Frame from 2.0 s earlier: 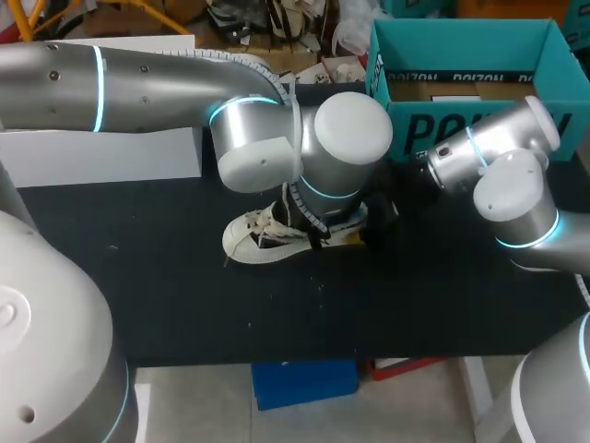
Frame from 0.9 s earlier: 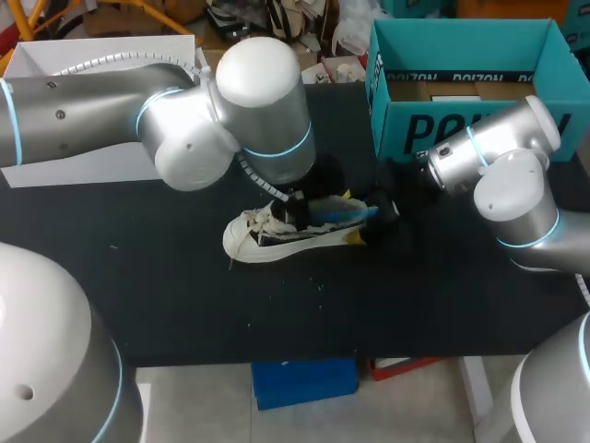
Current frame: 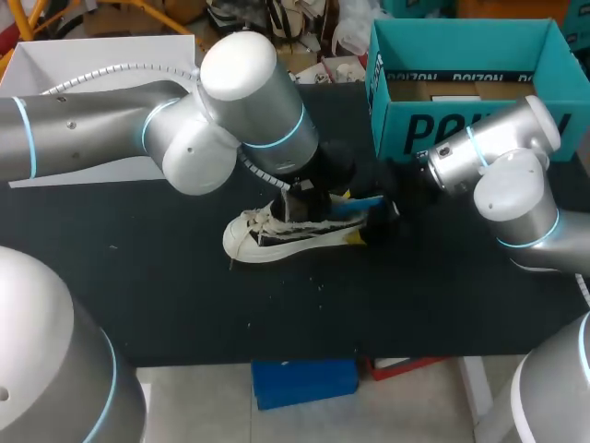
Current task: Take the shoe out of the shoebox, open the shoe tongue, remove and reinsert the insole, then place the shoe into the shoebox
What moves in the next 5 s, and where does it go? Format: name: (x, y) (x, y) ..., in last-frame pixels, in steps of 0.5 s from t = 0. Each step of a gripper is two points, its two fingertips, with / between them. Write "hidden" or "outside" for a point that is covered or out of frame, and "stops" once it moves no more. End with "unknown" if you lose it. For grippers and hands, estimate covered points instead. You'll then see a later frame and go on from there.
blue and white insole: (324, 215) (325, 212) (330, 202) (335, 191) (338, 161) (339, 146) (345, 135) (355, 122) (364, 105) (370, 90) (370, 90)
robot's left gripper: (329, 207)/(329, 214) (348, 200)/(349, 208) (356, 211)/(356, 213) (352, 194)/(352, 196) (357, 133)/(357, 136) (344, 131)/(344, 133) (340, 104)/(340, 106) (342, 98)/(341, 99) (349, 63)/(348, 65) (350, 50)/(350, 51) (350, 50)/(350, 51)
robot's right gripper: (343, 239)/(338, 210) (343, 239)/(338, 210) (343, 239)/(338, 210) (343, 239)/(338, 210) (343, 239)/(338, 210) (343, 239)/(338, 210) (343, 239)/(338, 210) (343, 239)/(338, 210) (343, 239)/(338, 210) (346, 241)/(340, 209) (357, 226)/(346, 192)

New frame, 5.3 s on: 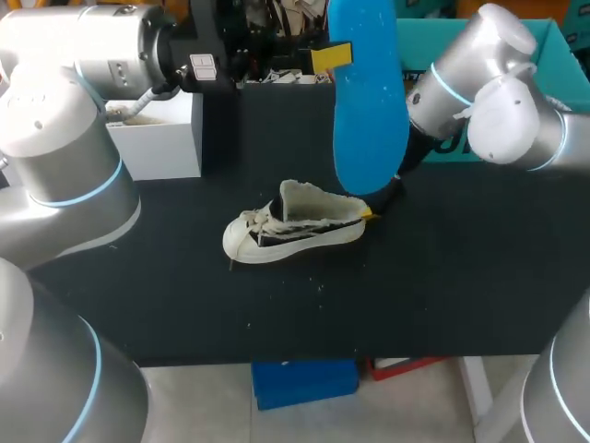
robot's right gripper: (359, 217)/(346, 184) (353, 215)/(335, 182) (349, 215)/(331, 183) (345, 217)/(325, 185) (345, 217)/(323, 186) (344, 224)/(327, 191) (346, 232)/(331, 199) (345, 236)/(330, 203) (344, 239)/(328, 208) (350, 223)/(331, 194) (342, 205)/(327, 174)

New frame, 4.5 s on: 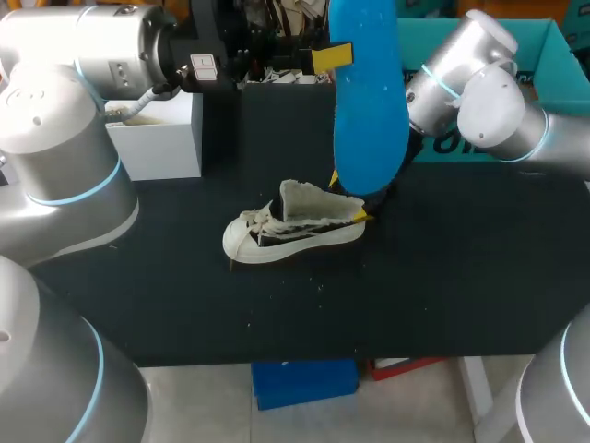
black and white canvas shoe: (296, 225) (296, 225) (296, 225) (296, 225) (296, 224) (300, 219) (310, 204) (320, 190) (320, 197) (322, 202) (323, 209)
robot's right gripper: (351, 222)/(332, 193) (341, 205)/(326, 174) (320, 204)/(302, 173) (307, 211)/(289, 182) (295, 206)/(290, 200) (293, 204)/(292, 202) (313, 191)/(313, 190) (334, 161)/(334, 160) (325, 181)/(326, 180) (329, 186)/(331, 186) (333, 196)/(335, 196)

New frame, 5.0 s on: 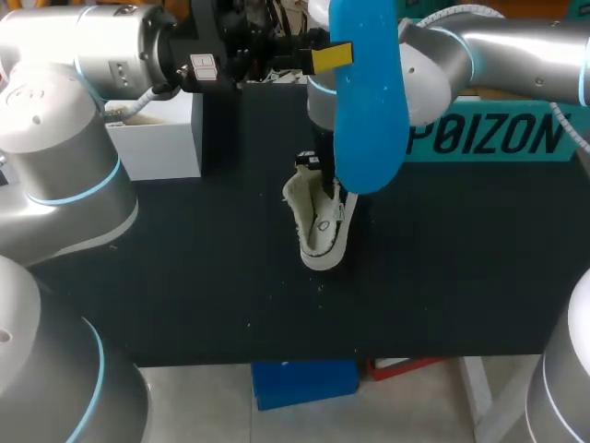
blue and white insole: (370, 90) (370, 90) (370, 90) (370, 90) (370, 90) (370, 90) (370, 90) (379, 94) (378, 118) (380, 130) (376, 172)
robot's left gripper: (351, 50)/(350, 51) (351, 50)/(350, 51) (351, 50)/(350, 51) (351, 50)/(350, 51) (351, 50)/(350, 51) (351, 50)/(350, 51) (351, 50)/(350, 51) (372, 65)/(371, 68) (379, 108)/(379, 111) (392, 127)/(391, 131) (384, 182)/(383, 185)
robot's right gripper: (333, 196)/(335, 196) (320, 195)/(345, 195) (314, 169)/(355, 177) (323, 167)/(356, 177) (335, 154)/(359, 173) (354, 147)/(370, 172) (366, 143)/(375, 171) (368, 147)/(376, 176) stops

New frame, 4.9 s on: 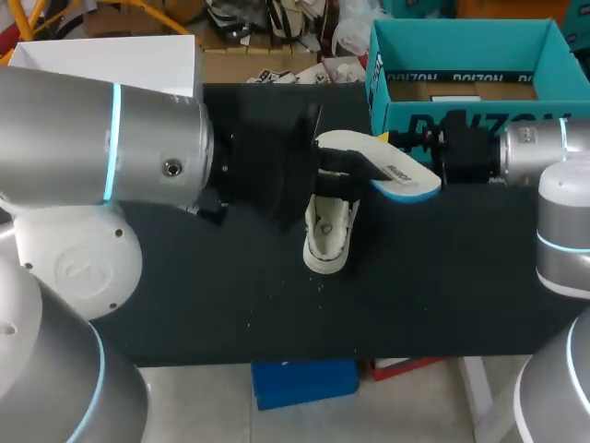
blue and white insole: (377, 164) (374, 202) (369, 235) (363, 258) (351, 271) (333, 272) (324, 261) (328, 228) (340, 212) (350, 194) (363, 182)
robot's left gripper: (386, 177)/(385, 180) (386, 207)/(385, 210) (378, 271)/(377, 273) (371, 290)/(370, 292) (357, 315)/(355, 316) (338, 312)/(337, 313) (329, 299)/(328, 300) (331, 266)/(330, 267) (344, 246)/(343, 247) (356, 229)/(355, 230) (368, 214)/(366, 214)

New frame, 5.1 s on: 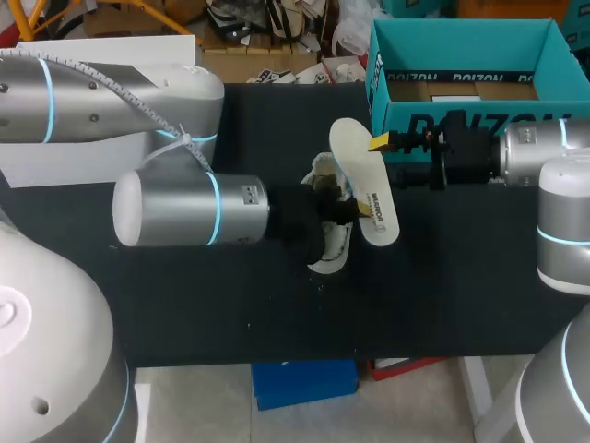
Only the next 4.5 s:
robot's left gripper: (369, 214)/(368, 215) (370, 214)/(369, 215) (370, 214)/(369, 215) (370, 214)/(369, 215) (372, 212)/(367, 216) (375, 217)/(350, 237) (350, 214)/(318, 243) (345, 212)/(309, 244) (351, 193)/(315, 227) (350, 175)/(316, 213)
robot's right gripper: (368, 147)/(376, 175) (372, 160)/(377, 188) (372, 169)/(374, 192) (370, 177)/(370, 180) stops

